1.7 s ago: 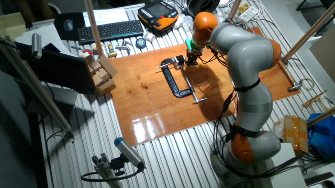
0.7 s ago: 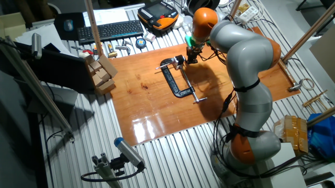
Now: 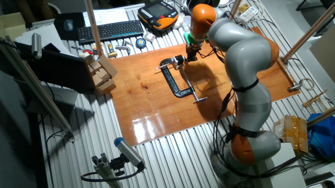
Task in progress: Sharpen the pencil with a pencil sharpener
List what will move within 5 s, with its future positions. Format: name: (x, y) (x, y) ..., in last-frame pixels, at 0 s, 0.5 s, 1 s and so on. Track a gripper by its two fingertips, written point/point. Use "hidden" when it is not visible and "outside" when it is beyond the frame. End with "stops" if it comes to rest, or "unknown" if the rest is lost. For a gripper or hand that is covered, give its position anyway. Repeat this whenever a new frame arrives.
gripper: (188, 59)/(189, 60) (188, 58)/(189, 59) (188, 56)/(189, 57) (187, 55)/(188, 57) (187, 55)/(188, 56) (186, 55)/(187, 56) (186, 55)/(186, 56) stops

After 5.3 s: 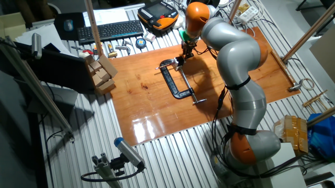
gripper: (184, 55)/(186, 58) (185, 56)/(186, 60) (185, 58)/(186, 61) (185, 59)/(186, 63) (185, 61)/(186, 64) (185, 62)/(187, 65) stops

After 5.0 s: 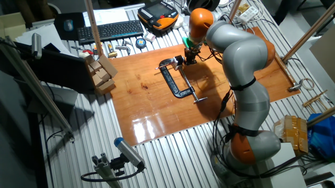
gripper: (187, 63)/(188, 64) (188, 62)/(188, 63) (188, 61)/(188, 62) (188, 58)/(188, 59) (187, 56)/(188, 58) (187, 55)/(187, 56) (186, 54)/(187, 55) stops

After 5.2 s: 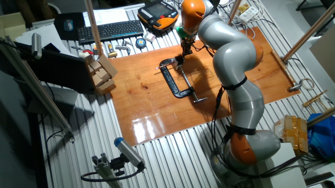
gripper: (184, 53)/(185, 55) (183, 52)/(185, 55) (183, 53)/(185, 56) (184, 55)/(186, 58) (184, 57)/(186, 60) (184, 58)/(186, 61) (184, 59)/(186, 62) (184, 61)/(185, 62) stops

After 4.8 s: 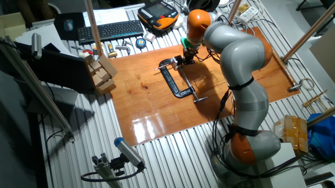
gripper: (186, 62)/(186, 64) (186, 62)/(187, 63) (187, 61)/(187, 63) (187, 60)/(188, 61) (187, 58)/(187, 59) (186, 56)/(187, 57) (186, 54)/(186, 55) (185, 52)/(185, 54) stops

